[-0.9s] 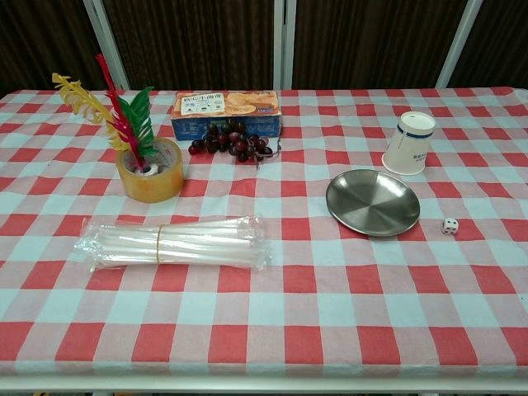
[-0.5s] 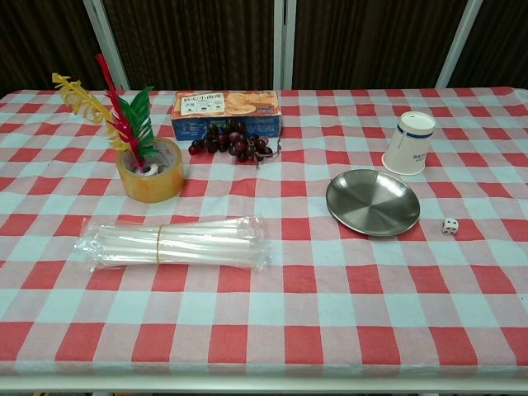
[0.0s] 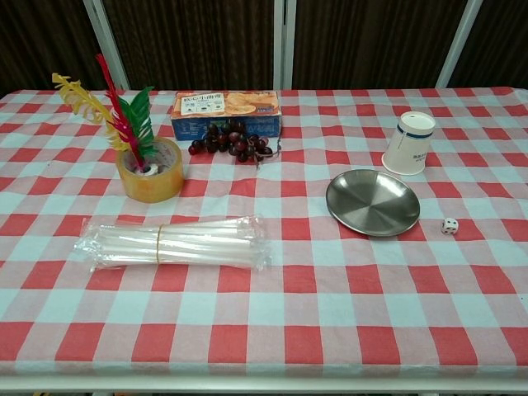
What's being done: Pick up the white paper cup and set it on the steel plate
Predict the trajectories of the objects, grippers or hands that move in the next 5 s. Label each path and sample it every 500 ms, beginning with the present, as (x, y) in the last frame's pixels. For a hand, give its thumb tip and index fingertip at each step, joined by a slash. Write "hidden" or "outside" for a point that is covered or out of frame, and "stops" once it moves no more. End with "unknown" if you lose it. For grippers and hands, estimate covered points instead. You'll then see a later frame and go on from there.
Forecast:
white die: (450, 226) (450, 226) (450, 226) (447, 225) (412, 192) (360, 193) (342, 196) stops
white paper cup: (409, 144) (409, 144) (409, 144) (409, 144) (409, 144) (409, 144) (409, 144) (409, 144) (409, 144) (404, 137) (370, 152)
right robot hand: outside outside (463, 232)/(446, 215) (450, 235)/(436, 221) (416, 200)/(401, 189) (398, 196)/(361, 147) (428, 162)/(395, 99) (448, 137)/(430, 83) (416, 145)/(404, 111) (409, 138)/(399, 108) (379, 155)/(361, 124)

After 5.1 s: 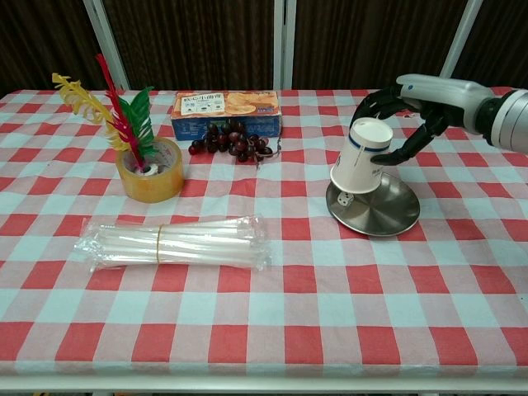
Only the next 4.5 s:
white die: (345, 198) hidden hidden hidden hidden hidden hidden hidden hidden (362, 215)
white paper cup: (361, 157) (356, 179) (372, 182) (378, 185) (376, 184) (374, 183) (367, 196) (366, 200) (371, 186) (400, 129)
round steel plate: (373, 202) (374, 201) (375, 201) (377, 199) (374, 206) (373, 207) (373, 210) stops
right robot hand: (372, 159)/(351, 128) (367, 181)/(346, 153) (383, 186)/(361, 157) (389, 189)/(367, 160) (387, 188)/(364, 159) (385, 187)/(362, 158) (380, 201)/(354, 171) (379, 206)/(352, 176) (384, 191)/(358, 160) (410, 134)/(391, 104)

